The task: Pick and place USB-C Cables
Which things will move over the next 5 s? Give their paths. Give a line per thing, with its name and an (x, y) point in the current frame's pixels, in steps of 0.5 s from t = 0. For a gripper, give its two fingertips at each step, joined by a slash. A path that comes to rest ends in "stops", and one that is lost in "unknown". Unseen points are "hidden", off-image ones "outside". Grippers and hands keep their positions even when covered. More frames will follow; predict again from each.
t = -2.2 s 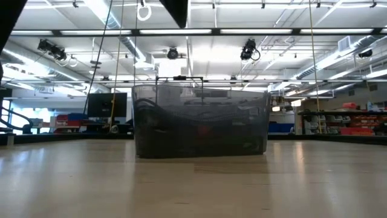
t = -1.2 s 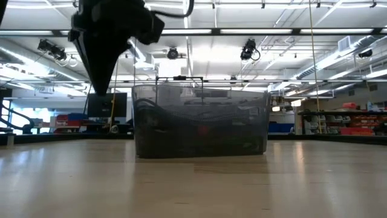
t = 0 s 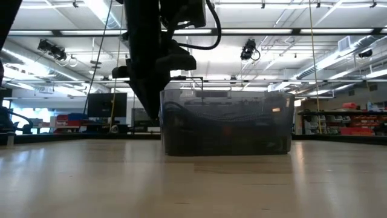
translucent gray plastic bin of cables: (227, 123) (227, 123) (227, 123) (227, 123) (227, 123) (227, 123) (227, 123) (227, 123) (218, 123) (212, 123) (211, 123)
robot's left gripper: (154, 118)/(154, 118) (153, 30)/(153, 30) outside outside outside outside outside outside outside outside (105, 6)/(105, 6)
robot's right gripper: outside outside outside outside outside/(304, 1) (299, 57)/(297, 69) (292, 90)/(293, 98) (292, 108)/(294, 113) (275, 107)/(278, 113) (266, 98)/(269, 105) outside/(240, 8)

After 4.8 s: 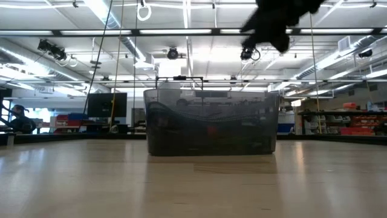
translucent gray plastic bin of cables: (211, 123) (211, 123) (211, 123) (211, 123) (211, 123) (211, 123) (215, 123) (226, 122) stops
robot's left gripper: outside (115, 40)/(115, 40) (114, 94)/(115, 94) (135, 104)/(135, 104) (139, 112)/(140, 112) (143, 114)/(143, 114) (132, 117)/(132, 117) (151, 114)/(151, 114) (149, 115)/(150, 115) (133, 94)/(133, 94) (120, 55)/(121, 55)
robot's right gripper: (242, 37)/(243, 48) outside outside outside outside outside outside outside outside/(291, 2) (324, 55)/(321, 68) (310, 103)/(309, 112)

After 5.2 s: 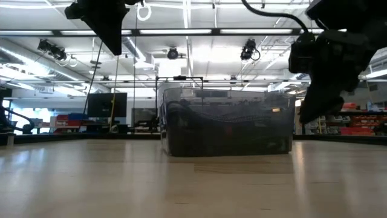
translucent gray plastic bin of cables: (228, 122) (201, 122) (188, 122) (188, 122) (196, 122) (204, 122) (204, 122) (213, 122) (222, 122) stops
robot's left gripper: (118, 55)/(118, 55) (113, 53)/(114, 53) (84, 61)/(84, 61) (79, 111)/(79, 111) (129, 125)/(130, 125) (154, 119)/(154, 119) (127, 125)/(127, 125) (133, 123)/(133, 123) (142, 121)/(142, 121) (138, 122)/(139, 122) (128, 125)/(129, 125)
robot's right gripper: (301, 112)/(301, 121) (269, 115)/(270, 125) (249, 54)/(248, 67) outside outside outside (307, 7)/(302, 24) outside/(296, 16) (322, 24)/(318, 41) (350, 95)/(349, 109) (299, 109)/(300, 123)

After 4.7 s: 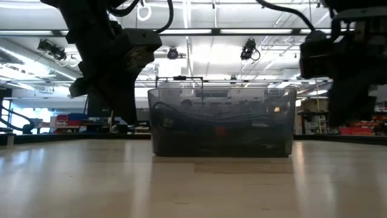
translucent gray plastic bin of cables: (222, 122) (215, 122) (209, 122) stops
robot's left gripper: (133, 124)/(134, 124) (128, 125)/(129, 125) (129, 125)/(129, 125) (136, 63)/(137, 63) outside (113, 10)/(113, 10) (108, 27)/(108, 27) (103, 32)/(103, 31) (101, 32)/(101, 30) outside outside
robot's right gripper: (329, 111)/(330, 125) (287, 105)/(288, 120) (278, 97)/(278, 111) outside outside outside outside outside outside outside outside

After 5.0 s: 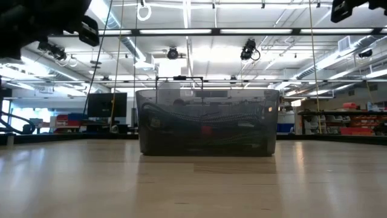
robot's left gripper: outside (93, 10)/(88, 7) (90, 17)/(86, 15) (89, 14)/(85, 12) (91, 9)/(87, 7) (102, 17)/(99, 14) (102, 15)/(99, 12) (106, 13)/(104, 10) (111, 17)/(109, 14) stops
robot's right gripper: outside (340, 2)/(325, 13) (341, 2)/(325, 12) outside/(324, 10) (321, 10)/(312, 18) (316, 16)/(309, 24) (319, 6)/(311, 16) outside/(311, 11) (316, 1)/(311, 10) (313, 4)/(313, 4) (313, 4)/(313, 4)

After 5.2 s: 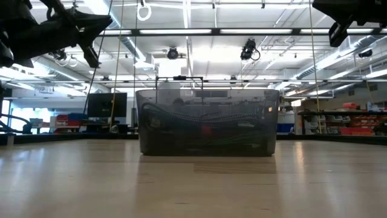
robot's left gripper: (113, 20)/(112, 17) (118, 4)/(118, 4) outside (98, 1)/(98, 1) outside (73, 6)/(73, 5) (84, 15)/(84, 14) (94, 37)/(93, 37) (101, 42)/(101, 42) (103, 45)/(102, 44) (103, 49)/(103, 49)
robot's right gripper: (313, 4)/(312, 5) (312, 6)/(312, 6) outside/(313, 0) outside outside outside outside (313, 3)/(312, 4) (312, 4)/(312, 5) (309, 21)/(309, 21) (307, 23)/(306, 24)

